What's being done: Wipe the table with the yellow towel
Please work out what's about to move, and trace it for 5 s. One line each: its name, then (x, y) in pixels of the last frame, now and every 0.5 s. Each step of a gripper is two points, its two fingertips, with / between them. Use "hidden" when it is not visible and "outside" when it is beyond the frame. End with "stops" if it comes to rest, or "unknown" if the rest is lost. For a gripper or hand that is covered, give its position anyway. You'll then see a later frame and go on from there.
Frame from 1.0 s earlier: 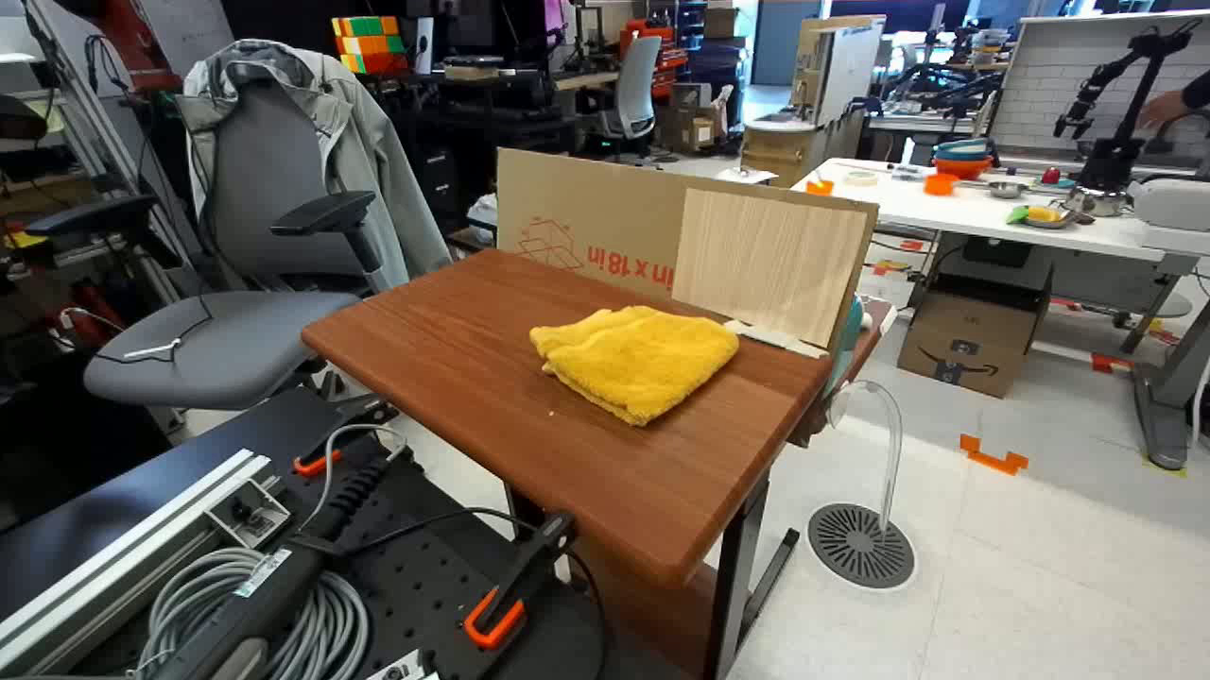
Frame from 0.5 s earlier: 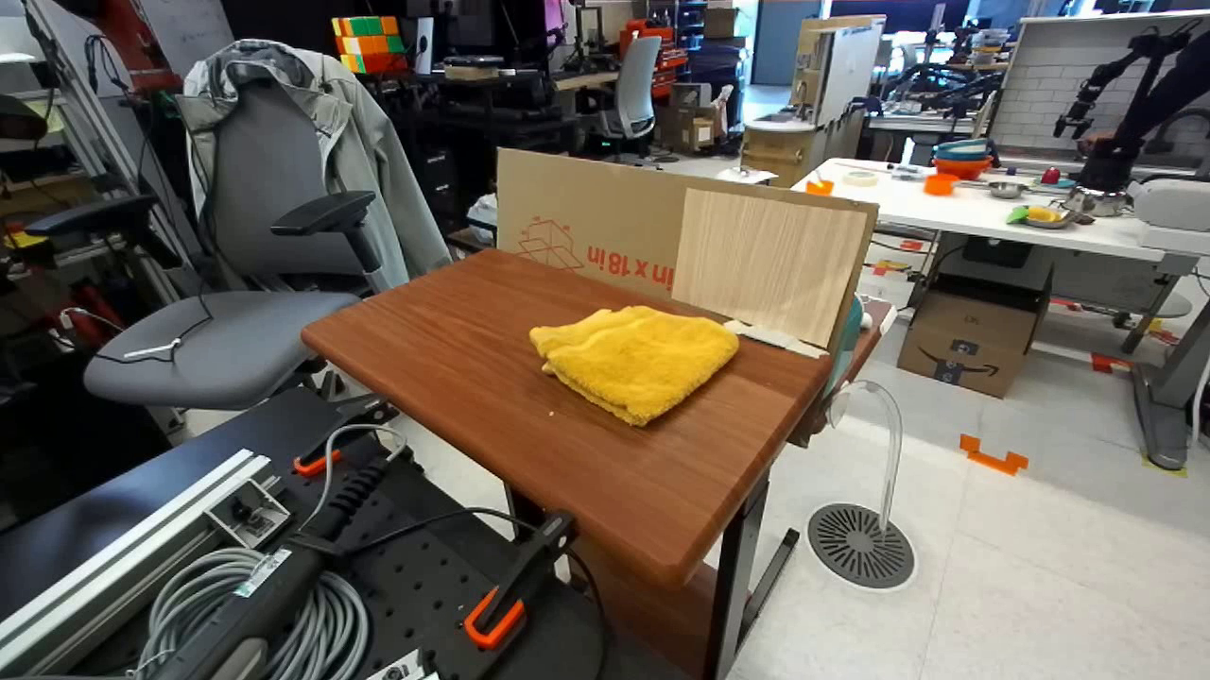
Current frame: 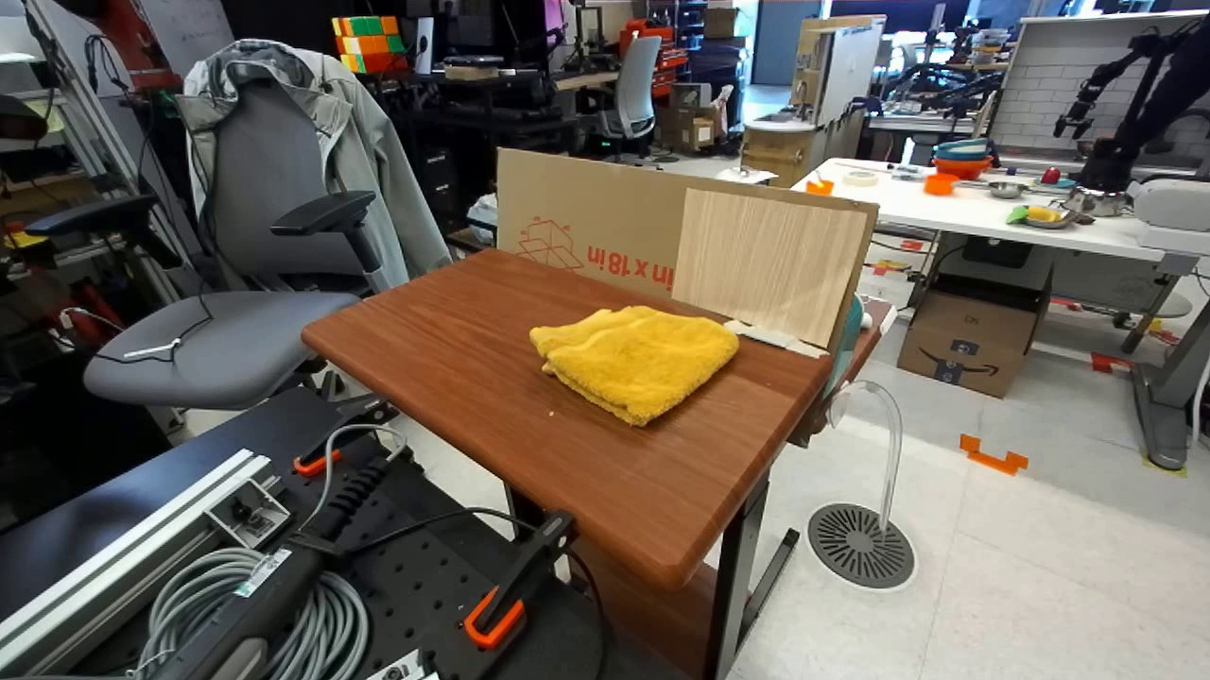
yellow towel: (635, 359) (635, 359) (635, 359) (635, 359) (639, 365) (644, 372) (593, 364) (544, 355) (521, 344) (499, 333) (465, 334)
gripper: outside (606, 141)/(543, 116) (664, 253)/(622, 222) (675, 265)/(635, 234) (652, 318)/(619, 285) (644, 389)/(614, 354) (642, 405)/(605, 370) (543, 392)/(501, 370) (542, 390)/(500, 369) (518, 370)/(479, 353) (487, 367)/(441, 355)

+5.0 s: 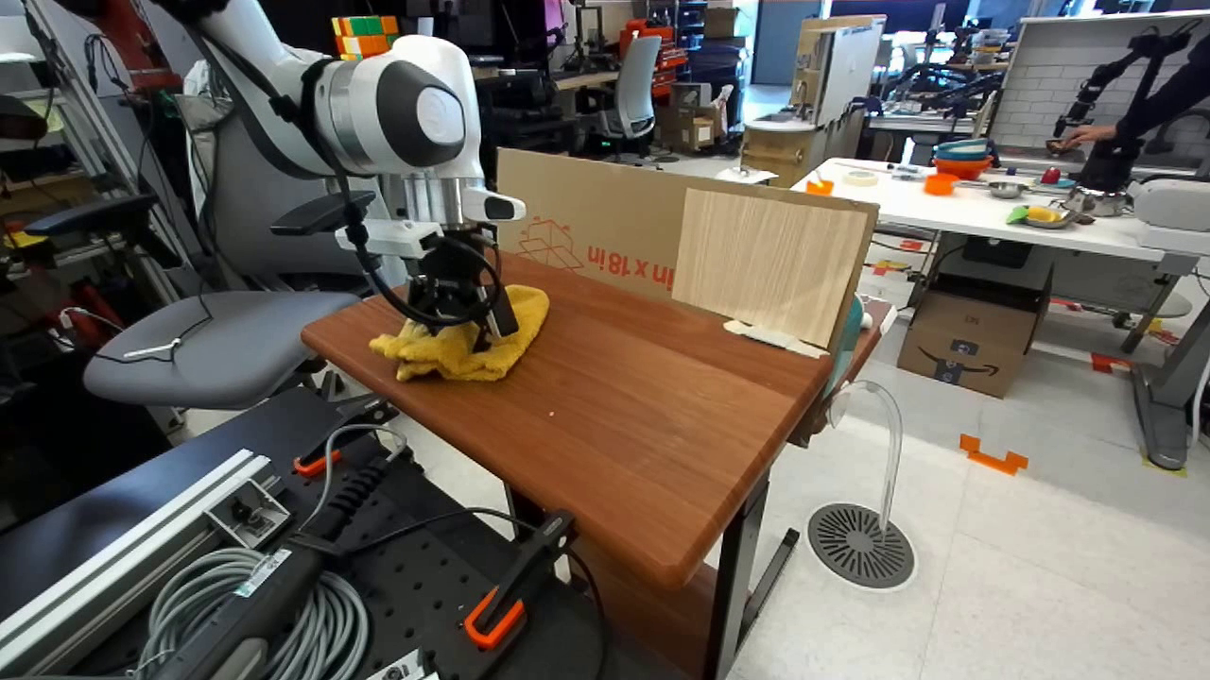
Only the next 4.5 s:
yellow towel: (465, 334) (465, 334) (506, 334) (550, 334) (583, 337) (544, 358) (488, 362) (381, 315) (400, 305) (427, 297)
gripper: (487, 367)/(441, 355) (489, 367)/(441, 356) (471, 342)/(426, 331) (526, 329)/(487, 313) (607, 385)/(575, 350) (632, 447)/(603, 394) (494, 412)/(459, 374) (398, 346)/(356, 319) (446, 299)/(403, 275) (478, 261)/(433, 237)

